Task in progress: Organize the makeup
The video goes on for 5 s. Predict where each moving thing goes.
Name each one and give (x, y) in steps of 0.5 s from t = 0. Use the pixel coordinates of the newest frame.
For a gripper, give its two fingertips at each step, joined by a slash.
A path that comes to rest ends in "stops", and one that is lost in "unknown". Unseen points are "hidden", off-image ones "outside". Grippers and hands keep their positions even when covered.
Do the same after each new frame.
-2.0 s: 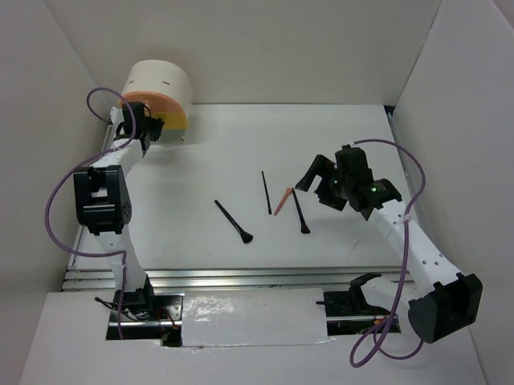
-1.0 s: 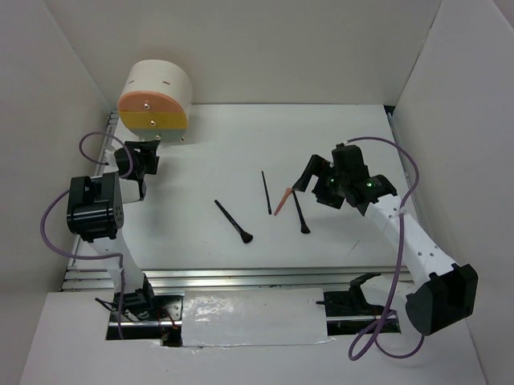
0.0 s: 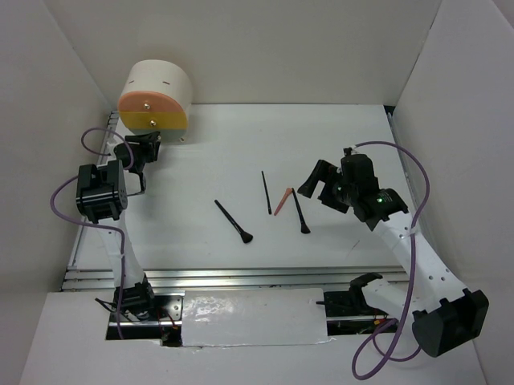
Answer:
robot's left gripper: (158, 142)/(157, 132) (158, 141)/(158, 135) (158, 137)/(157, 133) (157, 143)/(157, 138) (157, 146)/(157, 142) (158, 155)/(158, 150) (158, 161)/(158, 153) (155, 160)/(156, 141) (204, 164)/(223, 147) (223, 215)/(247, 208) (226, 225)/(239, 220)
robot's right gripper: (299, 190)/(323, 200) (298, 189)/(322, 200) (294, 187)/(317, 198) (291, 187)/(314, 196) (292, 188)/(315, 197) (291, 190)/(314, 200) (291, 193)/(314, 202) (292, 194)/(315, 204) (295, 193)/(318, 203) (299, 195)/(322, 205) (297, 202)/(320, 210)

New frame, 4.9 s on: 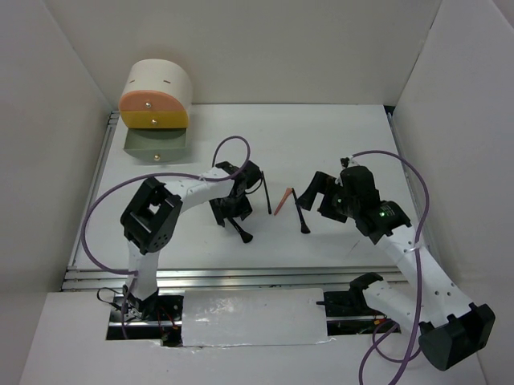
large black powder brush: (235, 224) (227, 221) (196, 153) (160, 131) (155, 125) (159, 136) stops
robot's left gripper: (223, 225)/(241, 219) (226, 225)/(230, 223) (200, 155)/(203, 152) (157, 126)/(157, 123) (154, 124)/(154, 120) (156, 136)/(157, 132) (158, 138)/(159, 131) (158, 143)/(161, 126) (244, 151)/(266, 140) (256, 197)/(273, 195) (254, 203)/(270, 202)
robot's right gripper: (297, 201)/(320, 210) (295, 201)/(318, 210) (294, 202)/(317, 211) (295, 202)/(317, 211) (296, 201)/(318, 210) (296, 201)/(318, 210) (296, 203)/(318, 212) (297, 203)/(319, 213) (307, 197)/(331, 208) (309, 199)/(334, 209) (307, 201)/(332, 211)

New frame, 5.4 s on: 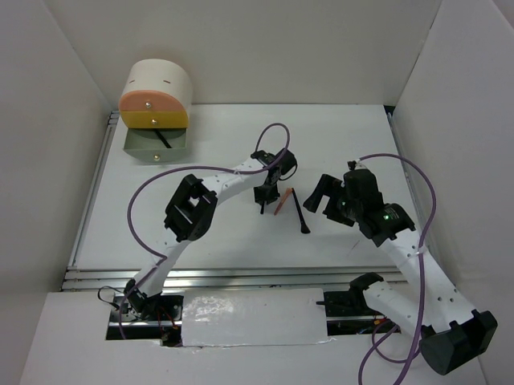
thin black brush: (264, 193) (239, 180) (206, 159) (173, 137) (164, 134) (160, 135) (158, 136) (158, 136) (158, 136) (158, 136) hidden
small orange brush: (283, 201) (283, 201) (283, 201) (283, 201) (283, 201) (283, 201) (283, 201) (283, 201) (283, 201) (278, 200) (237, 164)
robot's left gripper: (260, 205)/(266, 204) (261, 207)/(261, 207) (241, 185)/(241, 185) (179, 141)/(179, 141) (171, 137)/(171, 137) (173, 142)/(174, 135) (171, 141)/(179, 123) (261, 162)/(286, 163) (271, 191)/(288, 196) (278, 195)/(281, 196) (238, 177)/(238, 177)

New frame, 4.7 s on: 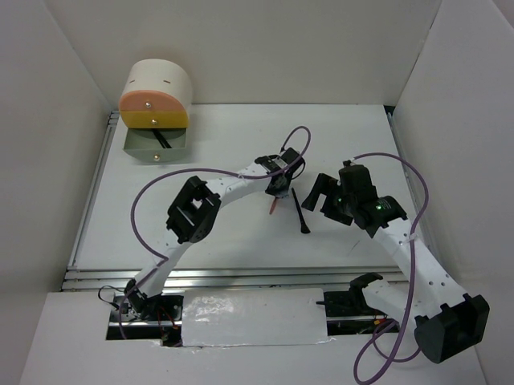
small orange brush: (276, 199) (216, 146) (175, 125) (165, 137) (147, 142) (147, 142) hidden hidden hidden hidden (151, 147)
medium black brush: (300, 213) (300, 213) (300, 213) (300, 213) (300, 213) (300, 213) (301, 213) (302, 213) (292, 216) (269, 220) (255, 210)
robot's left gripper: (276, 195)/(276, 195) (215, 145)/(215, 145) (168, 121)/(168, 121) (152, 128)/(153, 123) (151, 135)/(155, 113) (172, 146)/(189, 128) (184, 171)/(203, 156) (190, 176)/(209, 161) (197, 178)/(214, 164) (221, 184)/(236, 172) (246, 193)/(258, 181)
robot's right gripper: (304, 205)/(328, 214) (303, 204)/(327, 214) (303, 204)/(327, 213) (304, 204)/(327, 214) (303, 205)/(327, 215) (296, 205)/(318, 211) (297, 215)/(312, 218) (301, 222)/(308, 223) (294, 226)/(295, 226) (268, 229)/(270, 229) (253, 219)/(255, 219)

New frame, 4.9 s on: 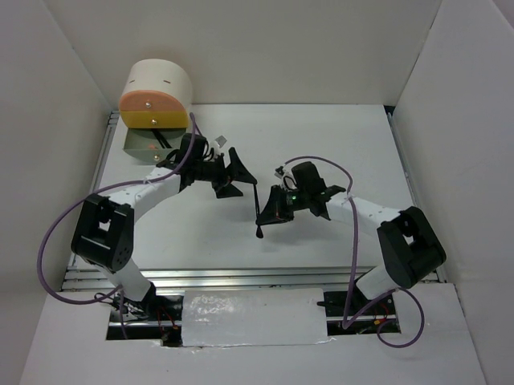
medium black brush: (257, 213) (250, 204) (247, 195) (199, 149) (159, 131) (146, 120) (156, 131) (153, 134) (158, 136) stops
robot's left gripper: (242, 194)/(256, 182) (252, 191)/(257, 186) (253, 184)/(254, 184) (199, 138)/(200, 137) (151, 120)/(151, 119) (144, 116)/(144, 115) (149, 131)/(150, 130) (150, 136)/(153, 129) (144, 133)/(144, 133) (156, 176)/(156, 176) (165, 169)/(165, 169)
robot's right gripper: (257, 222)/(258, 222) (249, 213)/(250, 214) (245, 207)/(255, 211) (260, 200)/(274, 203) (272, 203)/(288, 207) (277, 209)/(294, 212) stops

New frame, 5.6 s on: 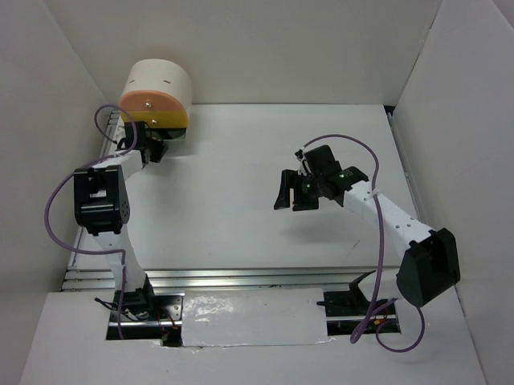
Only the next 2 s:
robot's left gripper: (166, 149)/(166, 149) (168, 141)/(168, 141) (170, 137)/(170, 137) (167, 153)/(175, 137) (149, 143)/(174, 128)
robot's right gripper: (275, 207)/(293, 208) (275, 202)/(294, 203) (276, 200)/(295, 202) (274, 196)/(293, 198) (301, 149)/(329, 155)

